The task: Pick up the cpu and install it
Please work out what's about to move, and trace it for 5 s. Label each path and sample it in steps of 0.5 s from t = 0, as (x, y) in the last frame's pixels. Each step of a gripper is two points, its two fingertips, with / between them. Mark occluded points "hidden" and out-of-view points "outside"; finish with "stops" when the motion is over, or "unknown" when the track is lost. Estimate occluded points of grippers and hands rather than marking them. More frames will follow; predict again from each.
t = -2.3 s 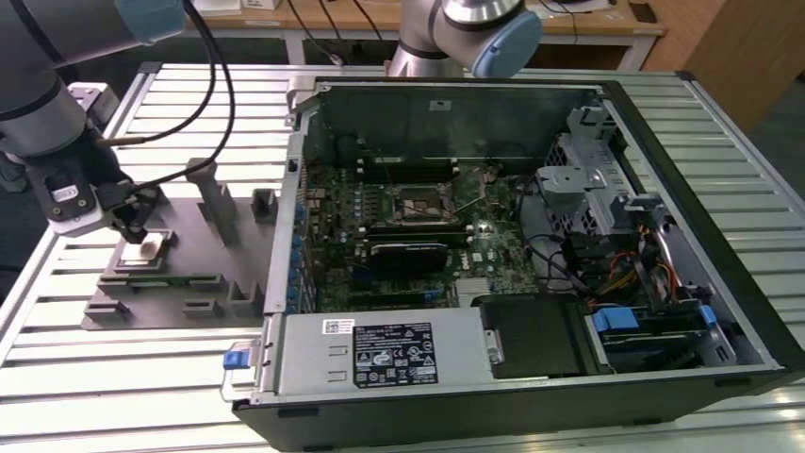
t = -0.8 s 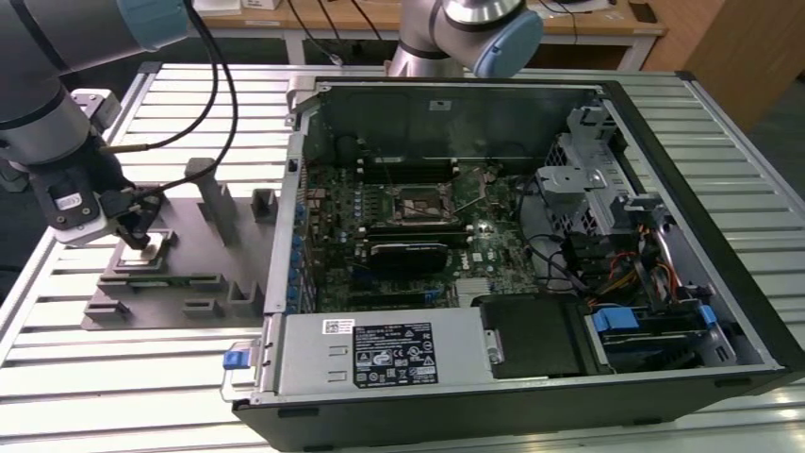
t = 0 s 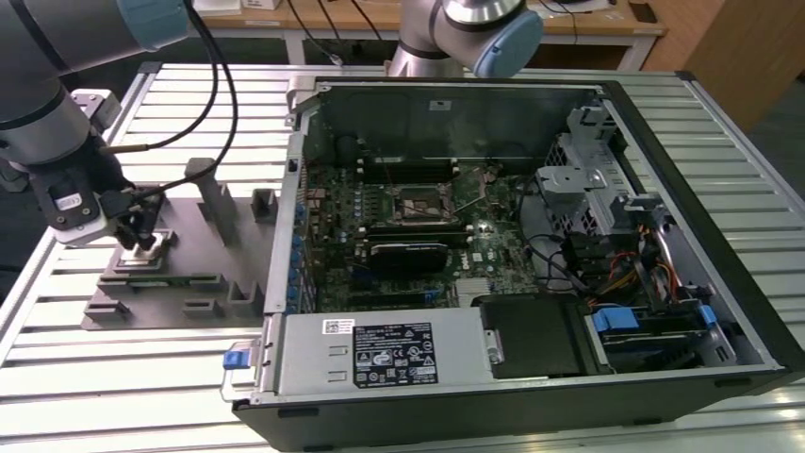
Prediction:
gripper: (151, 250)/(141, 250) (159, 249)/(131, 249) (165, 249)/(124, 248) (168, 248)/(118, 247) (170, 249)/(119, 249) (172, 252)/(121, 252) (172, 253)/(122, 253) (172, 253)/(122, 253) (170, 253)/(126, 254) stops

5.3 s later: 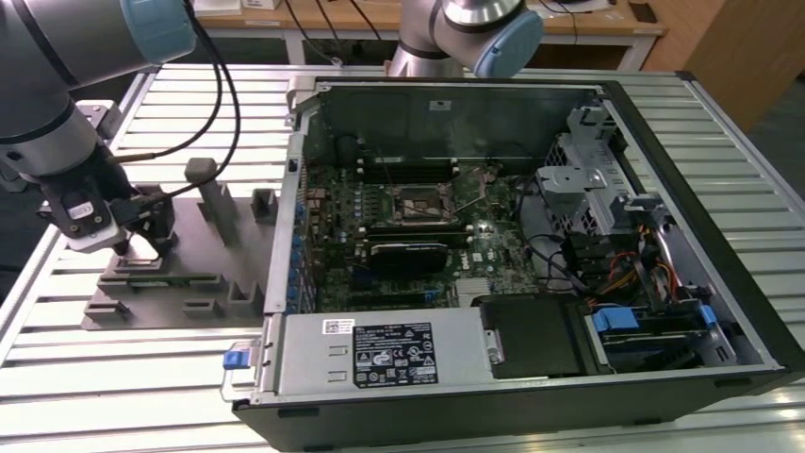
silver square CPU: (143, 249) (140, 245) (137, 241) (134, 237) (131, 235) (128, 232) (125, 229) (122, 226) (119, 223) (116, 220) (113, 216)
gripper: (166, 254)/(132, 255) (163, 250)/(128, 251) (160, 246)/(125, 247) (157, 242)/(122, 243) (156, 240)/(120, 240) (154, 238)/(118, 238) (152, 235)/(116, 235) (150, 232)/(113, 232) (148, 229)/(111, 229) (146, 225)/(108, 226) (143, 222)/(105, 222)

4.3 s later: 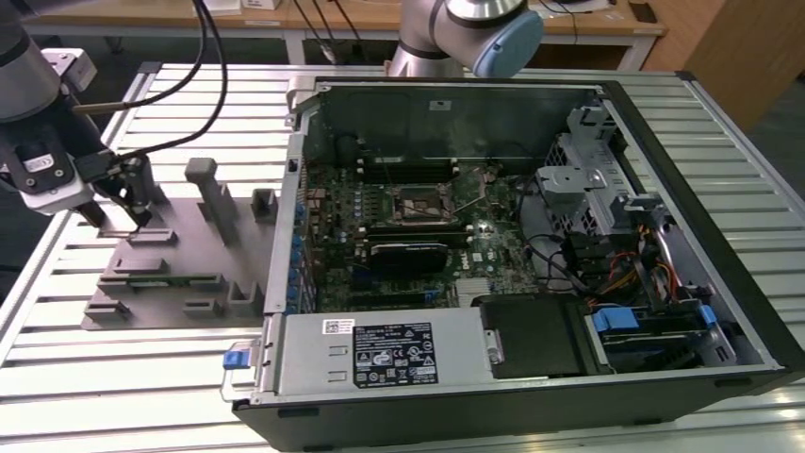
silver square CPU: (117, 221) (114, 218) (111, 214) (108, 210) (105, 206) (102, 202) (98, 197) (95, 192) (92, 187) (88, 182) (85, 177)
gripper: (147, 227)/(109, 227) (144, 223)/(106, 224) (142, 220)/(103, 220) (140, 217)/(101, 217) (137, 213)/(98, 214) (135, 210)/(95, 210) (129, 202)/(89, 202) (126, 197)/(85, 198) (123, 193)/(82, 193) (120, 189)/(78, 189) (117, 184)/(74, 184)

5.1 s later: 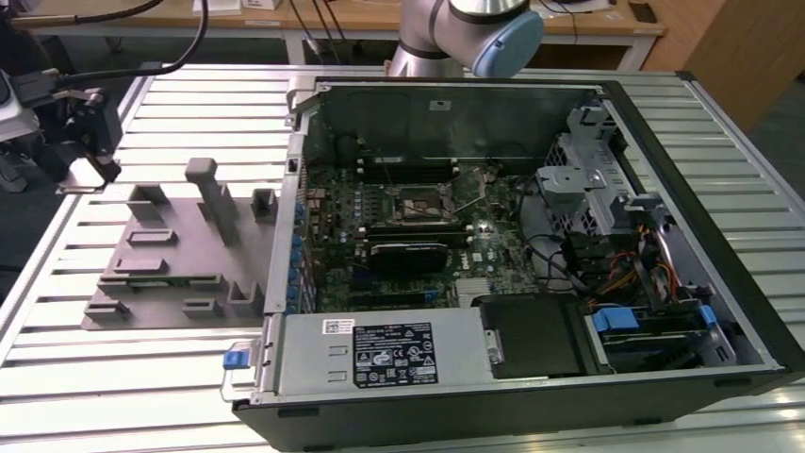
silver square CPU: (84, 176) (81, 170) (76, 164) (71, 159) (66, 154) (60, 148) (55, 142) (49, 136) (44, 129) (39, 122) (32, 114)
gripper: (116, 183)/(74, 183) (113, 179)/(70, 179) (110, 174)/(66, 174) (106, 169)/(62, 169) (103, 164)/(58, 164) (99, 158)/(53, 158) (95, 152)/(49, 153) (90, 146)/(43, 146) (86, 139)/(38, 139) (81, 132)/(32, 132) (75, 124)/(25, 124)

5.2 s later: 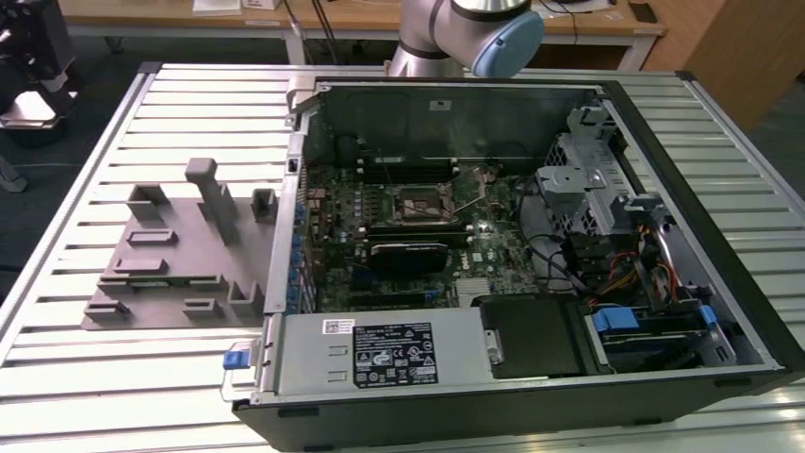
silver square CPU: (29, 111) (24, 104) (25, 100) (29, 99) (44, 99) (60, 99) (78, 99) (97, 99) (116, 98) (134, 98) (152, 98)
gripper: (73, 120)/(23, 120) (67, 112)/(15, 111) (66, 111)/(15, 110) (74, 111)/(23, 111) (88, 111)/(38, 111) (104, 111)/(54, 111) (121, 111)/(71, 111) (139, 111)/(89, 110) (156, 111)/(106, 111) (173, 111)/(124, 111) (191, 111)/(142, 110)

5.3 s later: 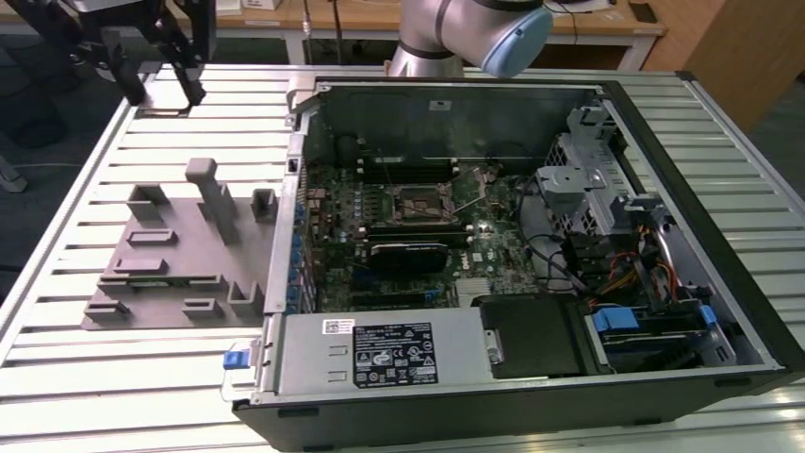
silver square CPU: (163, 98) (182, 98) (199, 98) (214, 99) (230, 100) (247, 102) (264, 104) (282, 104) (300, 105) (319, 106) (336, 106)
gripper: (201, 111)/(152, 111) (217, 111)/(169, 110) (234, 111)/(185, 111) (249, 111)/(201, 111) (264, 112)/(216, 112) (280, 114)/(232, 114) (295, 115)/(248, 115) (313, 116)/(266, 116) (330, 117)/(283, 117) (347, 118)/(301, 118) (367, 119)/(321, 119)

